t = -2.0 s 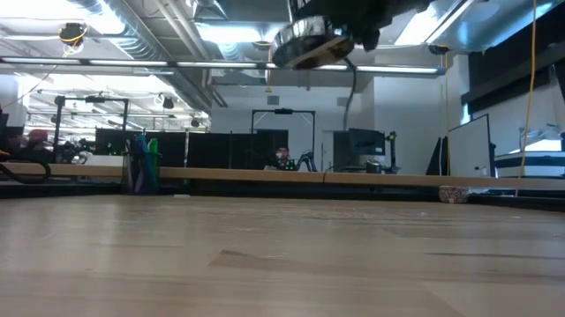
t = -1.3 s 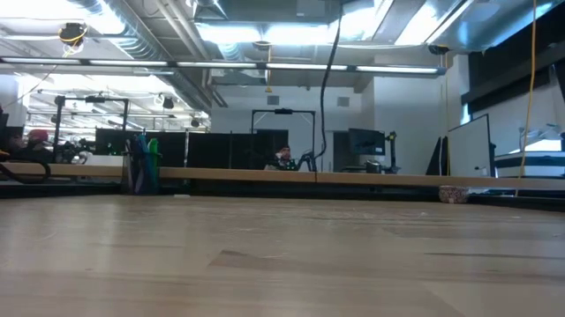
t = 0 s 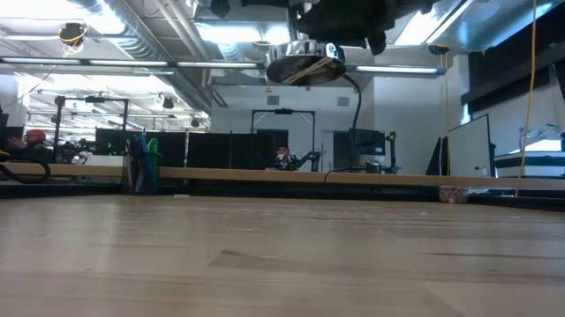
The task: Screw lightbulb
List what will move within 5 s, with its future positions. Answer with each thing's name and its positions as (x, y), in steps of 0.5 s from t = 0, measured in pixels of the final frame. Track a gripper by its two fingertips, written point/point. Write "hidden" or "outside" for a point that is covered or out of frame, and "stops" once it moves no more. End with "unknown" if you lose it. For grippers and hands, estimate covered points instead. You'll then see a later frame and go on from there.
lamp with round chrome base: (304, 51) (298, 41) (320, 15) (321, 18) (313, 28) (310, 30) (331, 5) (332, 10) (315, 47) (311, 56) (317, 35)
robot's left gripper: outside outside outside outside outside outside outside outside outside (305, 3)/outside outside
robot's right gripper: (299, 29)/(306, 40) outside/(313, 30) outside outside (295, 30)/(305, 36) outside/(302, 19) outside outside outside/(294, 19) (297, 37)/(305, 49) outside/(318, 5)

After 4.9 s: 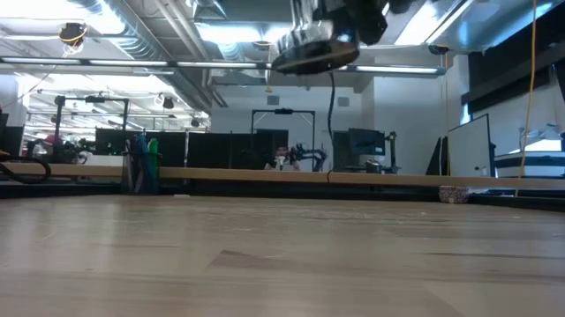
lamp with round chrome base: (313, 40) (332, 19) (341, 14) (333, 42) (326, 48) (337, 10) (339, 2) (323, 17) (325, 38) (334, 14) (331, 17)
robot's right gripper: outside/(313, 25) outside outside (302, 29)/(307, 43) (302, 22)/(307, 41) outside outside outside (305, 17)/(313, 28) outside outside

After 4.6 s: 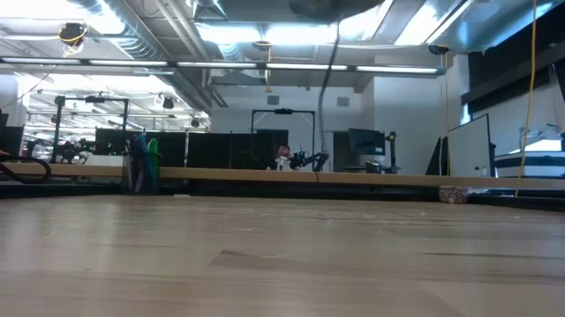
lamp with round chrome base: (335, 7) (330, 19) (324, 31) (318, 43) (330, 12) (330, 2) (315, 13) hidden hidden hidden hidden
robot's right gripper: outside outside outside (299, 1)/(307, 19) outside outside outside (296, 5)/(302, 19) outside outside outside

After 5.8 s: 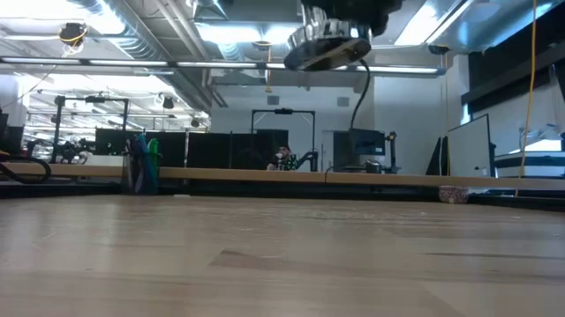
lamp with round chrome base: (326, 39) hidden hidden hidden hidden (339, 20) (337, 29) (336, 37) (336, 34) (340, 13) (331, 20)
robot's right gripper: (300, 1)/(308, 19) outside outside (305, 12)/(311, 24) outside/(308, 19) outside outside (314, 13)/(315, 30) (313, 19)/(316, 38) outside outside

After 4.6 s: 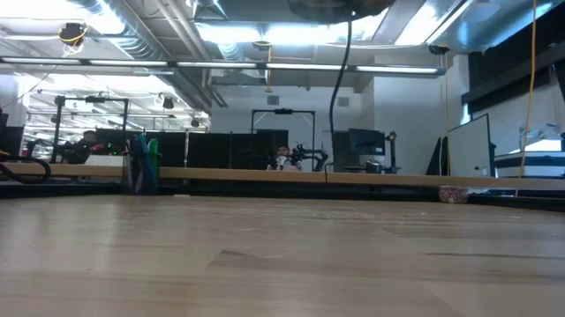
lamp with round chrome base: (341, 9) (329, 22) (317, 36) (309, 45) (314, 35) (302, 33) (292, 27) (296, 6) hidden (319, 41) (313, 45)
robot's right gripper: outside outside outside outside outside/(336, 0) outside outside outside outside outside/(304, 9) (301, 7)/(308, 17)

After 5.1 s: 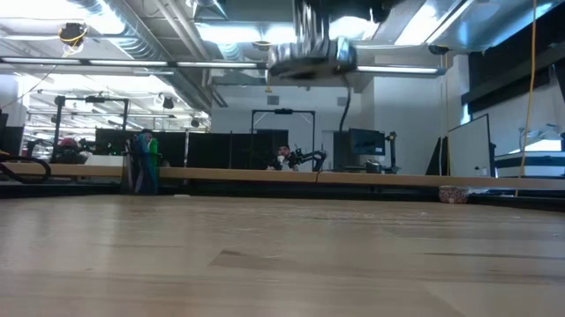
lamp with round chrome base: (312, 47) (356, 17) (354, 9) (350, 15) (344, 30) hidden hidden hidden (339, 20) (335, 18) hidden
robot's right gripper: outside/(309, 7) outside outside outside (320, 4)/(325, 14) outside outside outside outside outside outside

